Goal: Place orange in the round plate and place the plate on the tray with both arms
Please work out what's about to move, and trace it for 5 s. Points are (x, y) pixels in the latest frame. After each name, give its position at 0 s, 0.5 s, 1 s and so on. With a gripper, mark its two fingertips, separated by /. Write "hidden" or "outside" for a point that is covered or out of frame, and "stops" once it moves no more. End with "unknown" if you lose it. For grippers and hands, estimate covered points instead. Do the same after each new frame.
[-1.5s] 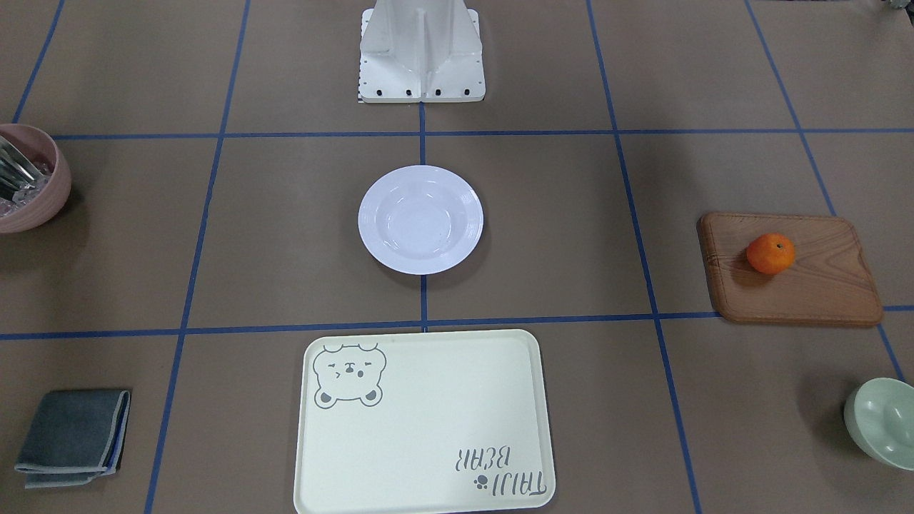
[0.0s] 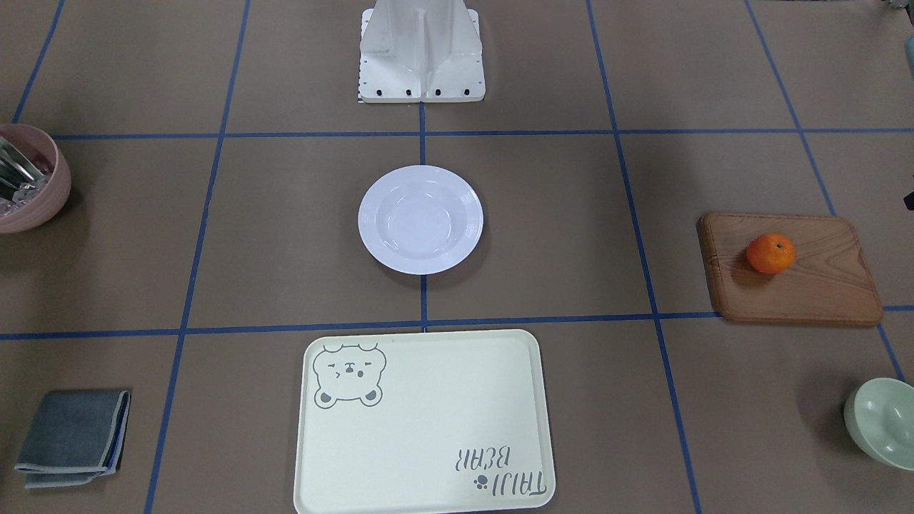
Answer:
orange: (771, 254) (771, 254) (771, 254) (771, 254) (771, 254) (771, 254) (768, 254) (765, 254) (691, 246) (587, 234) (483, 223)
robot's left gripper: outside/(907, 206) (885, 231)/(831, 225) (819, 243)/(769, 237) (802, 252)/(754, 246) (796, 254)/(748, 248) (791, 254)/(744, 248) (788, 257)/(744, 252) (781, 258)/(744, 254) (745, 257)/(709, 254) (614, 243)/(578, 245) (498, 227)/(459, 231)

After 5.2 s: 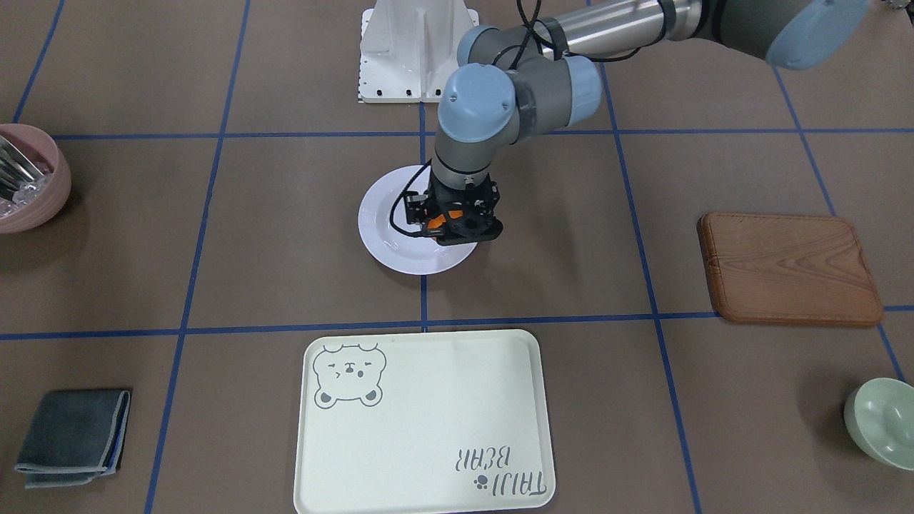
orange: (444, 218) (424, 213) (419, 219) (418, 224) (418, 228) stops
robot's left gripper: (466, 222)/(427, 226) (442, 209)/(405, 214) (442, 215)/(404, 219) (442, 221)/(406, 225) (442, 221)/(395, 224) (468, 221)/(419, 223) (539, 216)/(490, 218) (577, 216)/(528, 217) stops
robot's right gripper: outside (3, 195)/outside (18, 195)/outside (24, 197)/outside (65, 198)/(9, 219) (163, 207)/(115, 229) (291, 214)/(250, 228) (360, 202)/(329, 214) (371, 202)/(345, 212) (382, 205)/(358, 212) (389, 207)/(368, 211)

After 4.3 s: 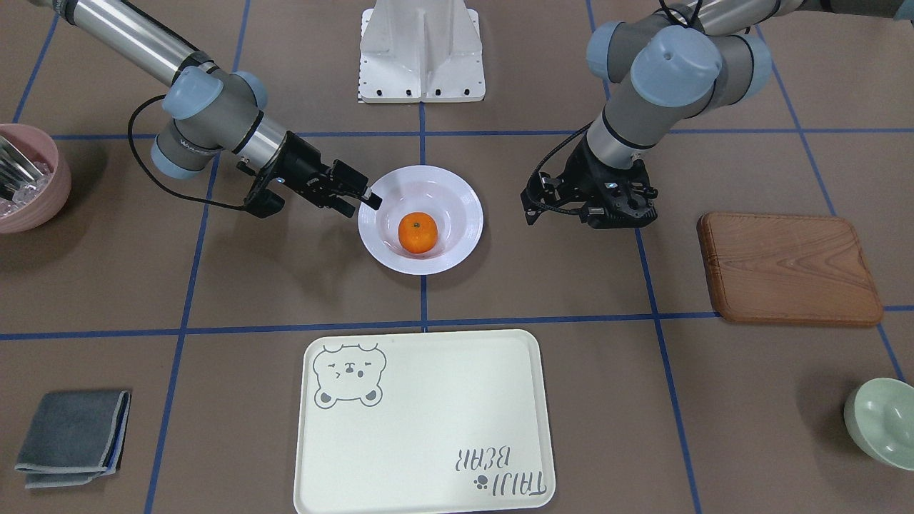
orange: (417, 233) (420, 233) (423, 234) (426, 234) (431, 236) (436, 238) (441, 240) (447, 244) (451, 254) (456, 264) (443, 317)
white round plate: (420, 218) (423, 219) (426, 221) (429, 222) (435, 223) (440, 225) (444, 226) (448, 226) (448, 236) (447, 246) (437, 298)
robot's left gripper: (579, 218)/(530, 219) (580, 219)/(531, 220) (582, 218)/(533, 219) (585, 215)/(535, 216) (587, 213)/(537, 214) (589, 201)/(539, 202) (589, 199)/(539, 200) (590, 199)/(539, 200) (589, 199)/(539, 200) (591, 200)/(541, 201) (610, 207)/(559, 209)
robot's right gripper: (379, 204)/(354, 212) (387, 206)/(365, 211) (391, 208)/(373, 211) (394, 208)/(375, 210) (397, 210)/(378, 212) (403, 211)/(386, 213) (402, 210)/(398, 210) (405, 204)/(402, 205) (403, 207)/(402, 208) (399, 212)/(399, 212) (397, 264)/(397, 264)

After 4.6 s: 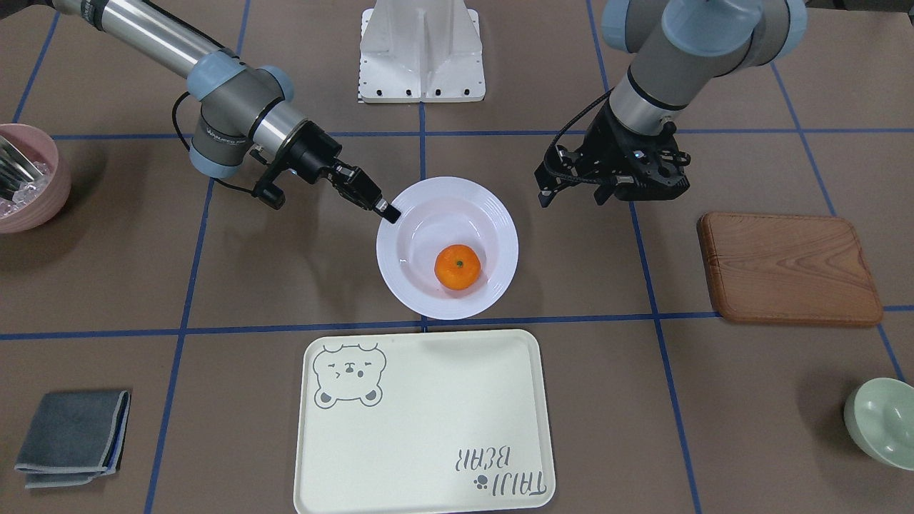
orange: (457, 267) (439, 334) (420, 402) (416, 421) stops
white round plate: (447, 248) (434, 315) (420, 382) (419, 402) (421, 406) stops
robot's left gripper: (595, 201)/(544, 202) (615, 208)/(564, 210) (627, 205)/(576, 208) (629, 203)/(578, 206) (627, 203)/(576, 205) (626, 204)/(575, 206) (626, 205)/(575, 207) (642, 213)/(590, 213) (759, 236)/(700, 229) outside/(856, 238) outside
robot's right gripper: (398, 218)/(397, 219) (395, 282)/(395, 282) (388, 333)/(388, 333) (396, 352)/(396, 352) (400, 358)/(397, 353) (404, 331)/(395, 321) (386, 278)/(367, 276) (299, 284)/(261, 295) (107, 309)/(51, 331) outside outside

